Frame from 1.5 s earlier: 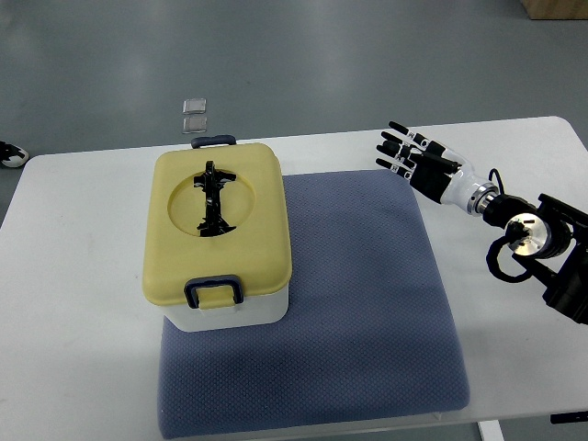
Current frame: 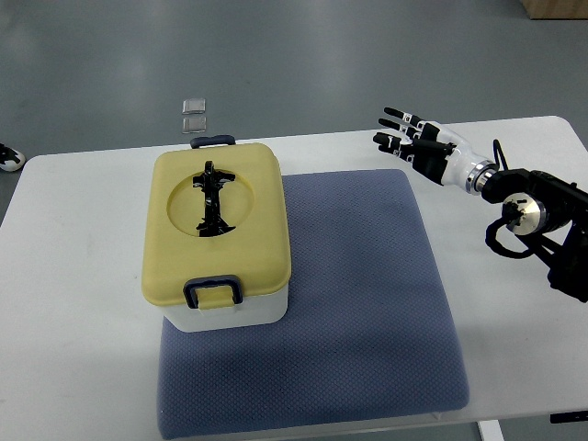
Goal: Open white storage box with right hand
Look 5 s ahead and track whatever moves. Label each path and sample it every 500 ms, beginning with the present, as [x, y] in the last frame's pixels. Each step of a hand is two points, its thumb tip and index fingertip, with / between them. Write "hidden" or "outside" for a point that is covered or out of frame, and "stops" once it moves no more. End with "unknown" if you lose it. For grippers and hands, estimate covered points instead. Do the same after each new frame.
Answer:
yellow box lid with black handle: [217, 222] [217, 222] [217, 222] [217, 222] [217, 222] [217, 222] [217, 222] [217, 222] [217, 222] [215, 220] [212, 184]
white and black robot hand: [374, 138]/[385, 109] [325, 137]/[292, 101] [276, 136]/[200, 92] [235, 182]/[135, 165] [245, 200]/[153, 192] [241, 198]/[152, 187] [238, 205]/[157, 197] [227, 205]/[177, 205] [224, 200]/[195, 207] [218, 190]/[196, 201] [221, 134]/[196, 144]

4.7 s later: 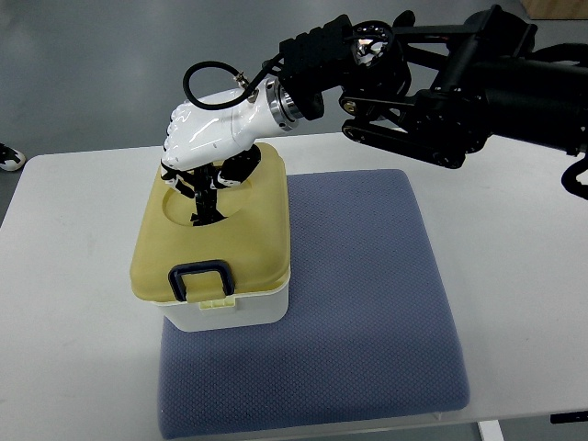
yellow box lid with black handle: [213, 219] [236, 139] [336, 83] [402, 119] [396, 179] [376, 218] [366, 237] [360, 245] stops
white and black robot hand: [215, 185]/[192, 196] [247, 90]/[222, 98] [359, 34]/[335, 40] [427, 78]/[407, 83] [419, 145]/[398, 150] [397, 185]/[377, 189] [379, 208]/[339, 199] [376, 217]/[313, 191] [389, 200]/[327, 154] [376, 142]/[348, 70] [356, 113]/[368, 68]

